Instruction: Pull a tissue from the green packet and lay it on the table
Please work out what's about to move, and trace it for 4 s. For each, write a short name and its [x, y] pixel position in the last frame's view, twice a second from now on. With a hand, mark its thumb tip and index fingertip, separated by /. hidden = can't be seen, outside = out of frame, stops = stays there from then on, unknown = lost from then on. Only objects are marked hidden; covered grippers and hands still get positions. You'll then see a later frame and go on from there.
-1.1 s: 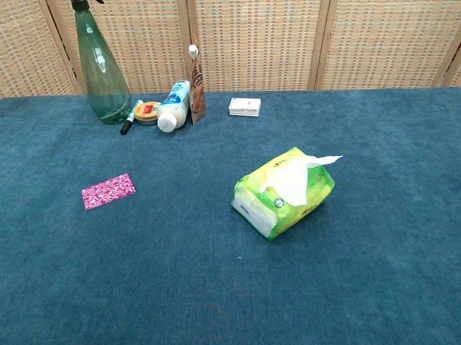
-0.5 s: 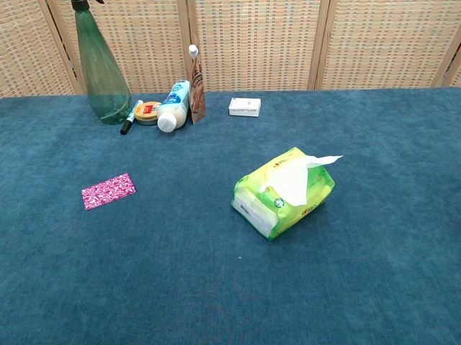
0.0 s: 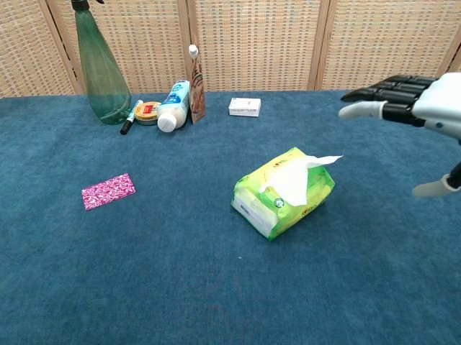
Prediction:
white tissue: [292, 179] [292, 179] [291, 178] [297, 126] [308, 42] [323, 183] [347, 287] [356, 291] [359, 293]
five-fingered robot hand: [413, 192]/[340, 114] [336, 177]/[292, 147] [312, 171]/[297, 163] outside outside [378, 179]/[374, 181] [371, 275]/[362, 271] [429, 240]/[362, 209] outside

